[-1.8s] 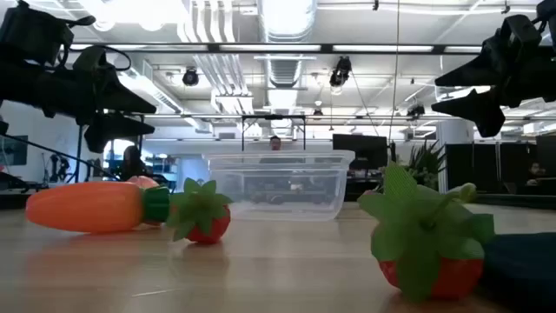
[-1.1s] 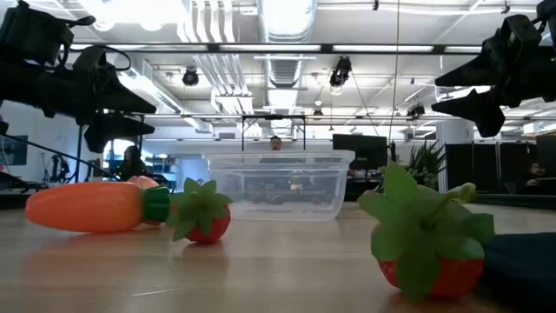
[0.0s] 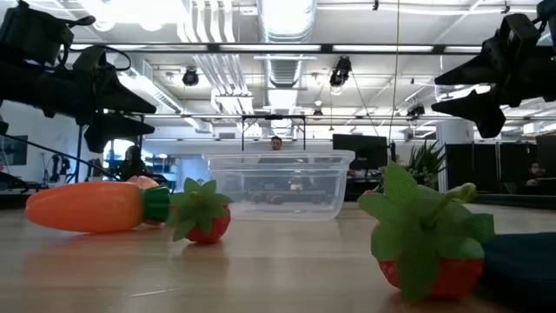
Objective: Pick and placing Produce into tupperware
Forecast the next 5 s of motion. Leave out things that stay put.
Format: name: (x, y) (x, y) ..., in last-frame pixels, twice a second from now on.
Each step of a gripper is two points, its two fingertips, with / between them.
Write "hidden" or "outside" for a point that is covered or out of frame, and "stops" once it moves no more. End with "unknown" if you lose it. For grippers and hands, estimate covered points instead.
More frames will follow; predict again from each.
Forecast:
leafy toy strawberry: (427, 238) (427, 238) (427, 238) (427, 238) (427, 238) (427, 238) (427, 238) (427, 238) (427, 238) (414, 236) (382, 231)
robot's right gripper: (434, 85)/(431, 109) (433, 23)/(427, 56) outside/(410, 36) (412, 32)/(432, 64) outside/(543, 7) outside outside (546, 101)/(366, 114) (499, 243)/(367, 202) (491, 300)/(363, 238) (413, 273)/(346, 237)

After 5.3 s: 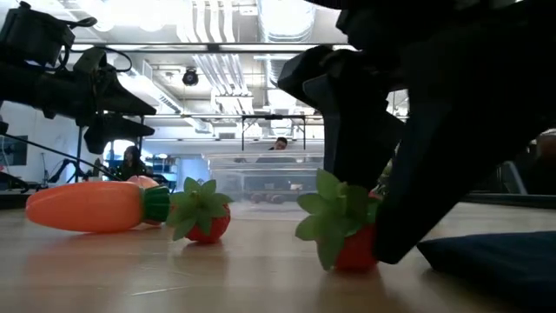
leafy toy strawberry: (346, 224) (273, 71) (301, 135) (320, 196) (324, 197) stops
robot's right gripper: (377, 260)/(334, 235) (271, 87)/(276, 94) (298, 140)/(305, 142) (300, 145)/(309, 145) (293, 133)/(309, 131) (346, 128)/(368, 123) (394, 166)/(421, 156) (433, 184)/(459, 173) (390, 194)/(420, 193) (387, 207)/(412, 207) (391, 209)/(409, 209)

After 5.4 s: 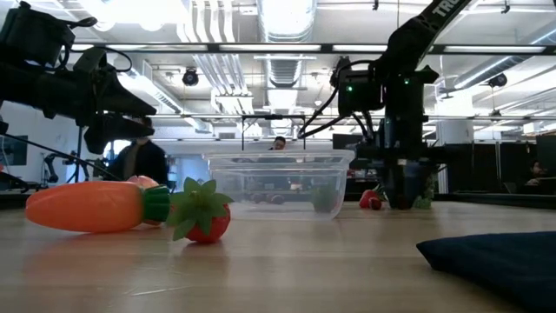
dark red toy cherry: (400, 202) (359, 161) (317, 121) (302, 135) (307, 185) (308, 204) stops
robot's right gripper: (393, 209)/(404, 208) (378, 192)/(386, 193) (308, 109)/(314, 113) (274, 120)/(282, 126) (305, 127)/(332, 132) (358, 156)/(379, 152) (356, 161)/(378, 158) (362, 180)/(385, 176) (360, 196)/(386, 193) (371, 209)/(396, 205) (367, 209)/(386, 207)

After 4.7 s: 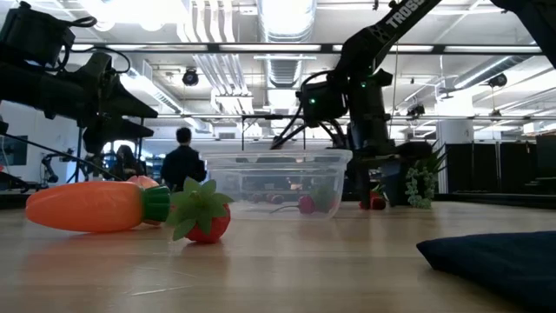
dark red toy cherry: (378, 203) (375, 203) (360, 184) (293, 121) (301, 191) (308, 201) stops
robot's right gripper: (367, 209)/(390, 207) (369, 209)/(383, 208) (354, 184)/(360, 184) (284, 124)/(295, 131) (292, 115)/(318, 123) (342, 127)/(353, 127) (362, 149)/(369, 148) (386, 183)/(384, 182) (370, 167)/(362, 169) (367, 185)/(355, 182) (374, 202)/(365, 198)

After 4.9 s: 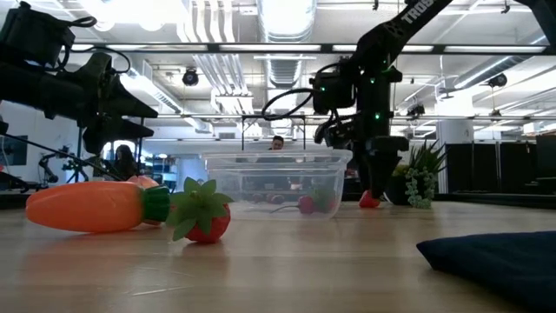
dark red toy cherry: (306, 204) (306, 204) (306, 204) (306, 204) (306, 204) (306, 204) (316, 206) stops
leafy toy strawberry: (371, 198) (368, 198) (360, 195) (344, 170) (317, 116) (304, 120) (292, 182) (293, 198) stops
robot's right gripper: (374, 199)/(365, 195) (378, 208)/(373, 204) (366, 206)/(364, 203) (345, 180)/(346, 179) (314, 109)/(313, 113) (306, 123)/(305, 130) (283, 149)/(287, 158) (268, 132)/(285, 143) (309, 191)/(326, 190) (331, 199)/(344, 197) (328, 206)/(338, 203)

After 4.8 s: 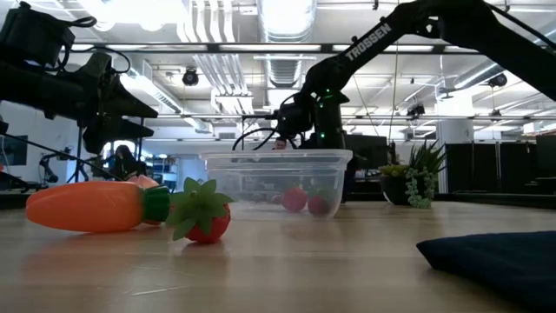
dark red toy cherry: hidden hidden hidden (321, 130) (307, 130) (297, 188) hidden hidden hidden hidden hidden
robot's right gripper: (331, 205)/(341, 203) (329, 206)/(339, 203) (341, 204)/(344, 203) (333, 185)/(337, 186) (305, 85)/(306, 97) (302, 134)/(314, 141) (311, 178)/(326, 179) (307, 192)/(322, 191) (315, 200)/(324, 198) (314, 199)/(321, 199) (310, 179)/(312, 180)

